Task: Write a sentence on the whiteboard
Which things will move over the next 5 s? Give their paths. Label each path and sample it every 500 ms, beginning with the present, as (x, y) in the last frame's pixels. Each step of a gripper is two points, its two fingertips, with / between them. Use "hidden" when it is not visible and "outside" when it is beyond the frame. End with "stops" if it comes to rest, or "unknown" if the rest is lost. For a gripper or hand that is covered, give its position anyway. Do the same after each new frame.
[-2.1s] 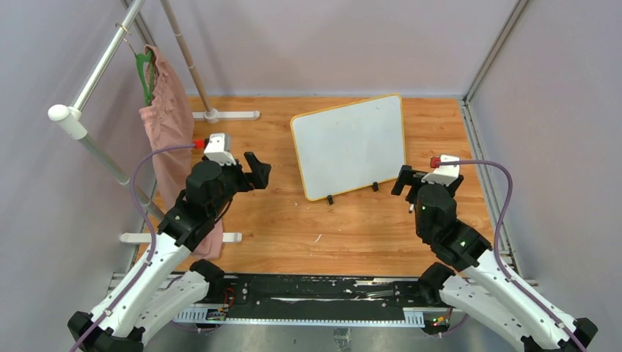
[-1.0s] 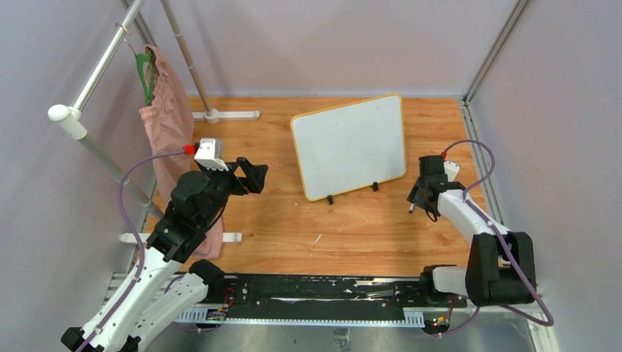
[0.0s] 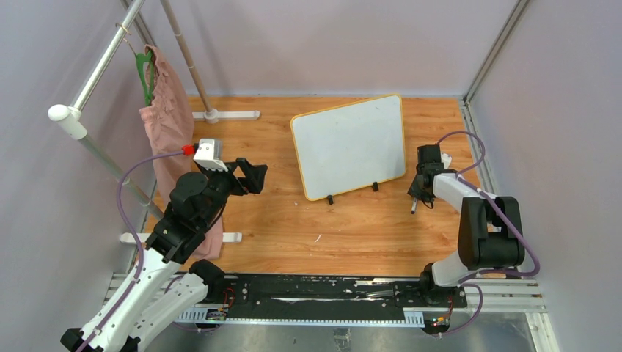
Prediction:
white marker pen: (416, 201) (417, 201) (421, 202) (384, 183) (347, 188) (324, 193) (314, 194) (312, 195) (311, 196) stops
blue marker cap: hidden hidden hidden (380, 157) (340, 165) (314, 169) (303, 168) hidden hidden hidden hidden
robot's left gripper: (237, 163)/(266, 164) (237, 163)/(265, 164) (237, 163)/(265, 165) (241, 163)/(269, 165) (285, 161)/(299, 171) (303, 162)/(310, 171) (304, 163)/(310, 171) (305, 165)/(308, 170) (306, 168)/(308, 171) (305, 170)/(305, 171) (302, 171)/(302, 172)
robot's right gripper: (415, 195)/(420, 198) (418, 197)/(418, 197) (424, 197)/(424, 197) (385, 177)/(385, 177) (342, 186)/(342, 186) (321, 190)/(321, 190) (310, 190)/(310, 190) (310, 190)/(310, 190) (307, 190)/(307, 190) (301, 198)/(311, 184) (295, 191)/(297, 189)

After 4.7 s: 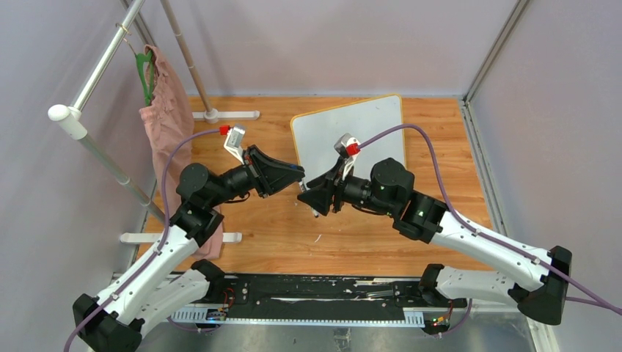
white marker pen: (308, 196) (306, 200) (315, 204) (346, 203) (370, 202) (380, 203) (382, 203) (382, 203) (378, 204) (362, 207) (336, 203)
blue marker cap: hidden (295, 176) (292, 168) hidden hidden (272, 214) stops
robot's left gripper: (303, 171)/(304, 172) (299, 171)/(300, 172) (298, 167)/(298, 168) (277, 156)/(279, 156) (268, 204)/(271, 204) (271, 213)/(274, 213) (271, 214)/(276, 214) (270, 213)/(277, 213) (263, 204)/(277, 203) (251, 164)/(273, 168) (288, 169)/(297, 188)
robot's right gripper: (298, 196)/(305, 186) (295, 192)/(296, 192) (305, 202)/(306, 202) (335, 199)/(336, 198) (367, 198)/(368, 197) (376, 201)/(377, 201) (377, 200)/(378, 200) (376, 201)/(377, 200) (374, 201)/(375, 201) (360, 203)/(360, 203) (324, 199)/(324, 199)

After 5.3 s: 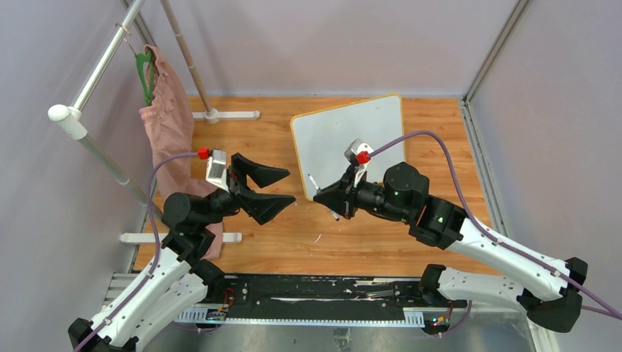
white marker pen: (324, 196) (324, 196) (315, 197) (312, 197) (312, 197) (309, 192) (290, 158) (279, 145) (275, 137) stops
robot's left gripper: (289, 171)/(295, 195) (290, 169)/(293, 191) (301, 169)/(302, 188) (305, 172)/(306, 182) (309, 179)/(309, 182) (306, 176)/(306, 178) (274, 140)/(274, 141) (254, 125)/(253, 126) stops
robot's right gripper: (315, 196)/(315, 195) (315, 196)/(316, 195) (305, 196)/(305, 196) (302, 196)/(302, 196) (302, 196)/(302, 196) (301, 203)/(306, 189) (312, 181)/(320, 162) (294, 154)/(303, 135) (277, 141)/(285, 128) (273, 136)/(278, 128) (268, 136)/(272, 128)

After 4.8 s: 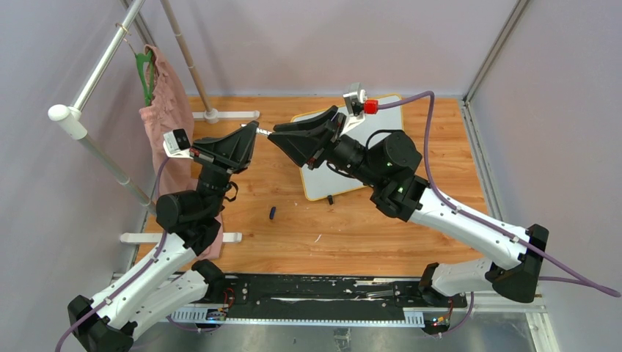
white marker pen: (275, 135) (275, 134) (275, 134) (275, 134) (275, 134) (288, 139) (341, 163) (375, 179) (383, 184) (391, 185) (400, 185)
robot's left gripper: (256, 122)/(254, 122) (255, 120)/(253, 121) (255, 120)/(254, 121) (256, 120)/(254, 120) (256, 120)/(254, 120) (262, 122)/(251, 122) (252, 144)/(266, 152) (288, 164)/(309, 175) (293, 176)/(310, 180) (312, 199)/(334, 206) (320, 201)/(341, 204)
robot's right gripper: (269, 134)/(273, 127) (267, 136)/(270, 131) (266, 136)/(269, 131) (266, 134)/(270, 129) (267, 133)/(269, 130) (272, 134)/(274, 132) (351, 153)/(354, 151) (368, 175)/(371, 173) (373, 183)/(375, 182) (397, 180)/(399, 179) (408, 182)/(410, 181)

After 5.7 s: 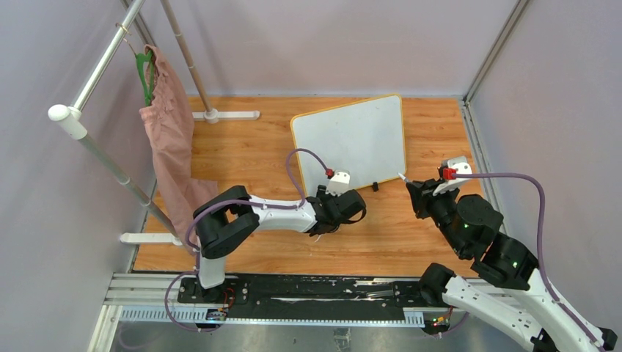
white marker pen: (413, 186) (413, 186) (410, 187) (408, 188) (398, 186) (375, 176) (357, 166) (343, 154) (330, 148) (322, 141) (321, 138)
robot's left gripper: (324, 205)/(340, 208) (321, 202)/(332, 203) (317, 203)/(326, 203) (308, 204)/(325, 206) (274, 174)/(300, 174) (273, 149)/(290, 145) (283, 142)/(296, 140) (292, 146)/(299, 144) stops
robot's right gripper: (409, 181)/(412, 181) (409, 181)/(412, 181) (405, 183)/(408, 182) (403, 184)/(406, 183) (391, 186)/(393, 185) (367, 169)/(370, 168) (354, 161)/(356, 160) (337, 149)/(339, 148) (323, 142)/(325, 141) (318, 136)/(320, 136) (317, 133)/(319, 132)

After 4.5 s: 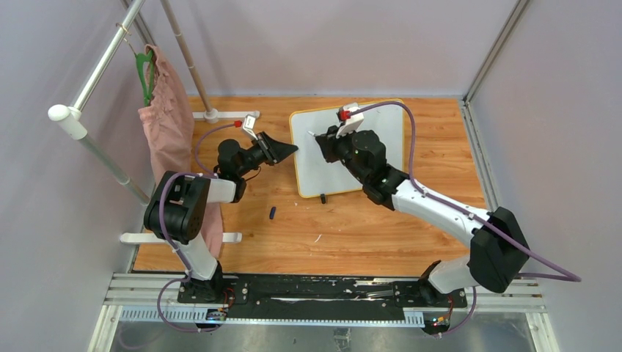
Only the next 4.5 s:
robot's right gripper: (318, 136)/(320, 135) (317, 133)/(319, 132) (316, 131)/(318, 131) (315, 129)/(317, 128) (316, 131)/(318, 130) (316, 131)/(318, 131) (320, 139)/(322, 139) (320, 143)/(322, 142) (324, 143)/(326, 142) (331, 140)/(333, 139)

